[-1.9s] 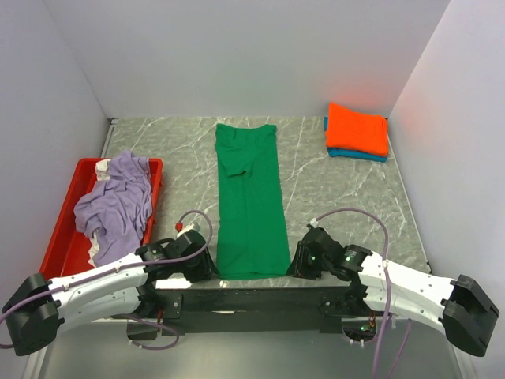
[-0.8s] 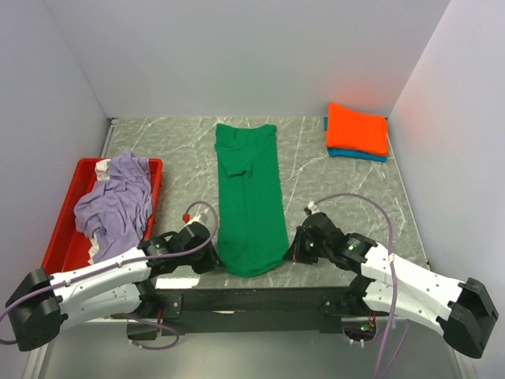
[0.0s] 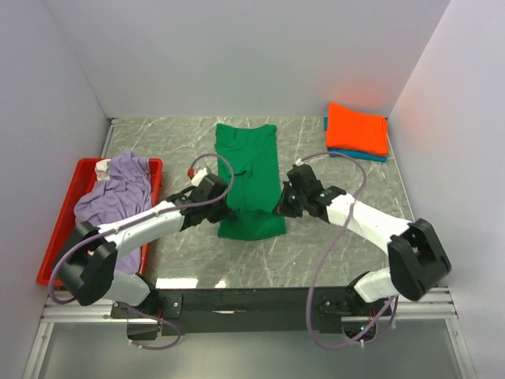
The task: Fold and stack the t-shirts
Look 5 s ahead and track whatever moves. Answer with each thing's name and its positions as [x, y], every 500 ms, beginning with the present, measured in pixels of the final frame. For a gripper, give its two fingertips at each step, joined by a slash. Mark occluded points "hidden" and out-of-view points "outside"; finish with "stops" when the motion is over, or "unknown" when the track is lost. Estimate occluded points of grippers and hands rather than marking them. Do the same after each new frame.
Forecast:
green t-shirt: [249, 183] [249, 176] [249, 172] stops
robot's left gripper: [230, 212]/[230, 212] [229, 185]/[229, 185] [225, 174]/[225, 174] [224, 174]/[224, 174] [216, 170]/[227, 162] [236, 176]/[236, 176] [230, 170]/[230, 170] [226, 170]/[226, 170] [225, 169]/[225, 169] [220, 159]/[221, 158] [247, 190]/[247, 190]
robot's right gripper: [275, 211]/[275, 211] [273, 183]/[273, 183] [271, 171]/[271, 171] [275, 168]/[275, 168] [275, 161]/[281, 164] [257, 172]/[261, 173] [251, 171]/[254, 172] [261, 168]/[263, 170] [272, 165]/[274, 166] [278, 161]/[280, 163] [261, 189]/[264, 191]

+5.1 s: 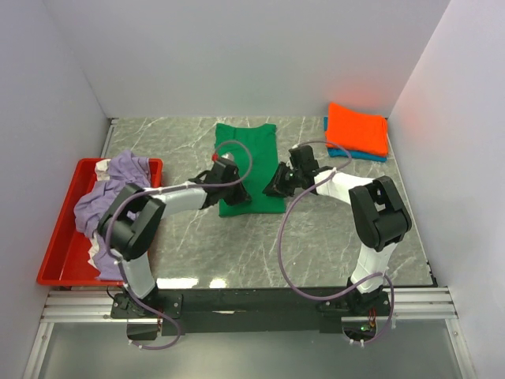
green t-shirt: [249, 171] [249, 171] [249, 171] [250, 172] [250, 172] [250, 172] [250, 173] [249, 175] [249, 202] [247, 211] [245, 201]
robot's left gripper: [250, 198]/[250, 198] [248, 205]/[250, 205] [230, 213]/[234, 211] [216, 220]/[221, 217] [213, 220]/[225, 213] [218, 217]/[225, 213] [224, 216]/[228, 213] [226, 216]/[226, 216] [222, 246]/[222, 246] [215, 256]/[215, 256] [214, 226]/[214, 226]
robot's right gripper: [264, 192]/[266, 193] [269, 198]/[271, 199] [276, 204]/[279, 205] [278, 207]/[283, 210] [285, 211]/[291, 213] [286, 210]/[291, 213] [284, 210]/[289, 212] [284, 212]/[284, 212] [288, 246]/[288, 246] [293, 245]/[293, 245] [287, 217]/[287, 217]

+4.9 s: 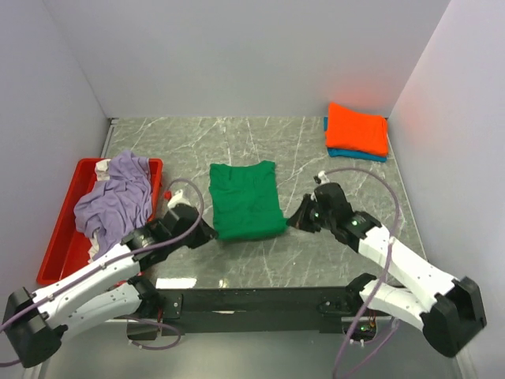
green t-shirt: [245, 203] [244, 191] [244, 184] [243, 178] [244, 178] [248, 185] [260, 222] stops
robot's left gripper: [216, 233]/[216, 233] [209, 189]/[209, 189] [212, 166]/[212, 166] [194, 156]/[208, 145] [230, 166]/[230, 166] [238, 185]/[238, 185] [233, 229]/[233, 229] [238, 207]/[238, 207] [230, 198]/[230, 198] [227, 192]/[227, 192] [254, 211]/[254, 211]
robot's right gripper: [288, 222]/[288, 222] [277, 175]/[277, 175] [276, 155]/[276, 155] [278, 147]/[285, 151] [253, 161]/[260, 163] [255, 180]/[260, 182] [271, 221]/[276, 224] [271, 206]/[276, 209] [276, 198]/[280, 200] [284, 191]/[288, 193] [286, 202]/[291, 205]

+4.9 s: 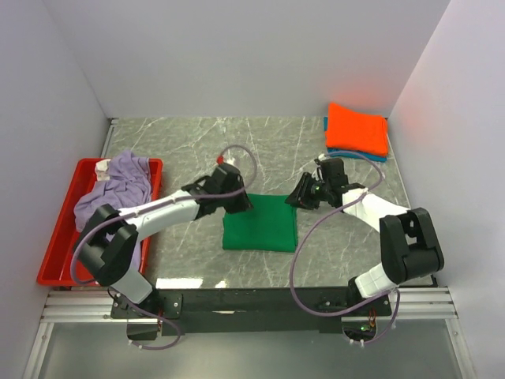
green t-shirt: [260, 223] [260, 223] [260, 223] [259, 223] [263, 213] [278, 181] [310, 140] [329, 124] [339, 115] [346, 112] [351, 112]
robot's left gripper: [252, 207]/[252, 207] [262, 240]/[262, 240] [262, 240]/[262, 240] [264, 228]/[264, 228] [250, 211]/[250, 211] [232, 206]/[232, 206] [225, 206]/[225, 206] [224, 207]/[224, 207] [226, 209]/[226, 209] stops
robot's right gripper: [286, 201]/[291, 203] [290, 211]/[295, 214] [291, 209]/[303, 214] [284, 216]/[296, 220] [287, 213]/[287, 213] [296, 165]/[296, 165] [331, 115]/[331, 115] [342, 104]/[342, 104] [353, 95]/[353, 95] [355, 93]/[355, 93] [367, 96]/[367, 96]

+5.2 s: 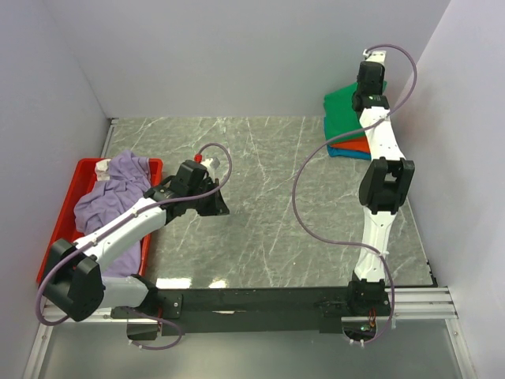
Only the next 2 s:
green t-shirt: [354, 112] [350, 125] stops
robot's left gripper: [228, 211]/[228, 211] [229, 212]/[229, 212] [227, 209]/[227, 209] [217, 199]/[217, 199] [210, 205]/[210, 205]
robot's right gripper: [376, 95]/[376, 95] [369, 104]/[389, 106] [349, 101]/[370, 105] [303, 137]/[327, 142] [304, 187]/[326, 191]

